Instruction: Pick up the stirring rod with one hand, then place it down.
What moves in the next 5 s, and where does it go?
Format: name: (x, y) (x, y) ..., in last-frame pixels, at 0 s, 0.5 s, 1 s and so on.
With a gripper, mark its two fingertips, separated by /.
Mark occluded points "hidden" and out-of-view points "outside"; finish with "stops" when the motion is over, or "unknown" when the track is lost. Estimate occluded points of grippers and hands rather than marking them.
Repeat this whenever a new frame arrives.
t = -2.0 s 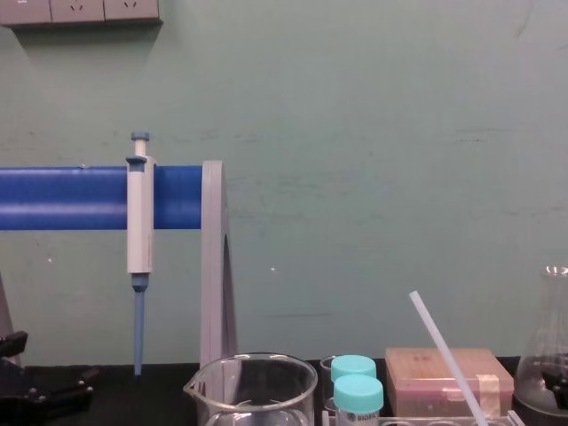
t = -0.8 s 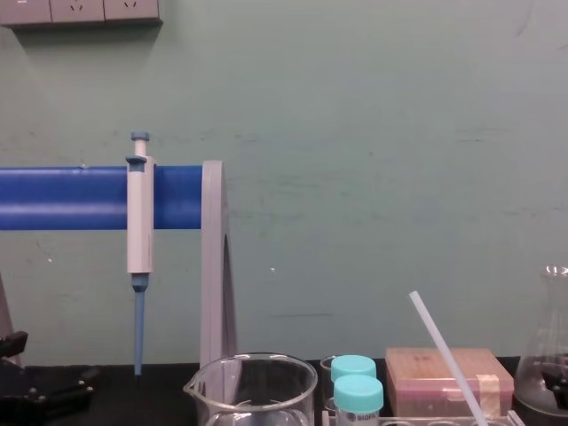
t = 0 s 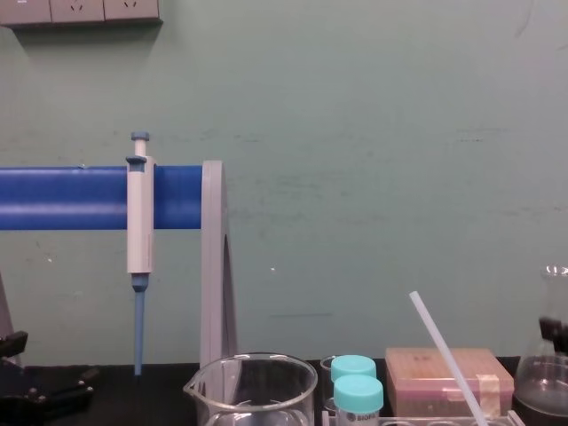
white translucent stirring rod: (474, 407) (474, 407) (474, 407) (474, 407) (474, 407) (474, 407) (474, 407) (477, 377) (482, 327) (484, 276) (478, 220)
right black gripper: (543, 328)/(566, 306) (479, 292)/(523, 280) (431, 332)/(475, 314) (416, 357)/(459, 334) (408, 374)/(451, 347) (416, 367)/(446, 349) (426, 361)/(441, 352) (438, 328)/(447, 322) (451, 275)/(459, 270) (461, 222)/(469, 216) (458, 167)/(467, 163)

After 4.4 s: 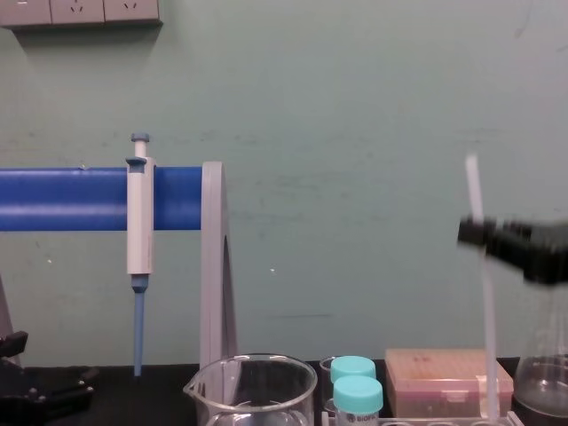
white translucent stirring rod: (485, 287) (479, 231) (473, 175) (468, 142) (466, 144) (466, 145) (466, 146) (466, 154) (476, 193) (496, 265) (499, 307)
right black gripper: (461, 233)/(470, 227) (459, 178)/(467, 174) (456, 123)/(465, 120) (453, 91)/(463, 88) (450, 92)/(460, 89) (450, 93)/(460, 91) (450, 94)/(460, 92) (450, 100)/(460, 97) (457, 139)/(467, 135) (472, 213)/(481, 208) (472, 256)/(482, 250)

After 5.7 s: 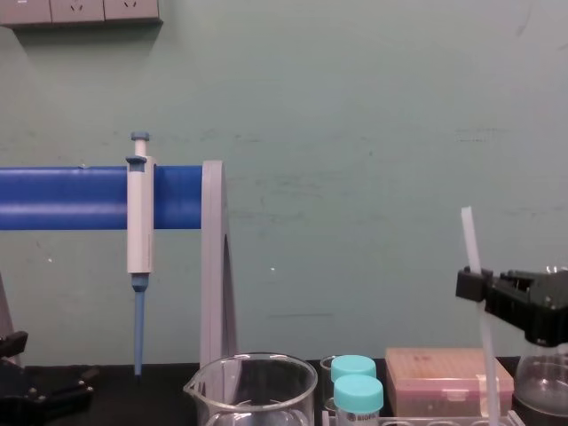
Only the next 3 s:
white translucent stirring rod: (485, 338) (484, 366) (483, 394) (479, 399) (475, 404) (472, 407) (472, 407)
right black gripper: (460, 285)/(469, 279) (456, 312)/(465, 306) (453, 339)/(461, 333) (464, 323)/(491, 313) (475, 307)/(520, 294) (497, 310)/(547, 291) (561, 386)/(566, 355)

